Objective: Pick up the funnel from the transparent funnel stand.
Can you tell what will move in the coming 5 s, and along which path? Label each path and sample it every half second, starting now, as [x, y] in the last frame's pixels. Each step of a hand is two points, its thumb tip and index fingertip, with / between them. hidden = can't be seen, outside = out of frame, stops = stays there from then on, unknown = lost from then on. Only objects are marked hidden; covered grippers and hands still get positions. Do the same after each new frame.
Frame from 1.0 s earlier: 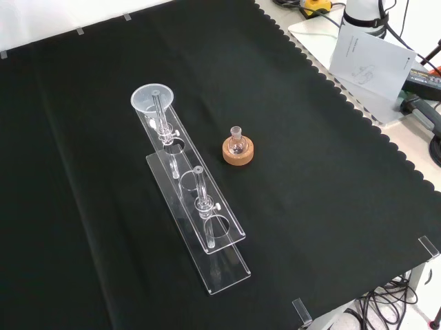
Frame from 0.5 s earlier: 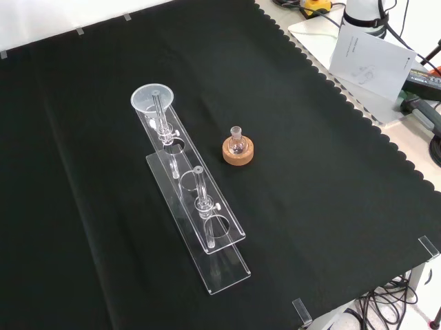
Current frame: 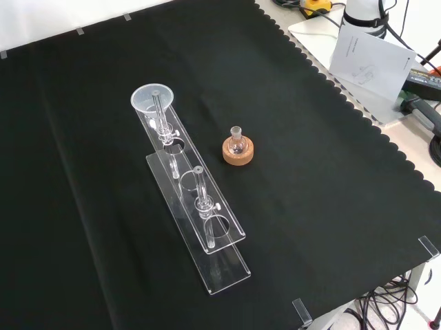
five-fingered robot hand: outside outside outside outside [194, 47]/[133, 35] [195, 72]/[130, 64] [193, 90]/[126, 87] [190, 101]/[124, 102] [187, 108]/[121, 110] [183, 110]/[119, 112] [181, 113]/[121, 115]

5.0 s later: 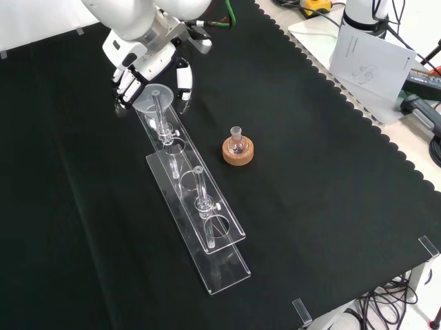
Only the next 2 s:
translucent plastic funnel: [153, 107] [154, 105] [152, 96] [160, 73] [168, 50]
five-fingered robot hand: [181, 113]/[121, 115] [177, 111]/[123, 110] [176, 104]/[121, 100] [184, 83]/[128, 75] [192, 62]/[135, 50]

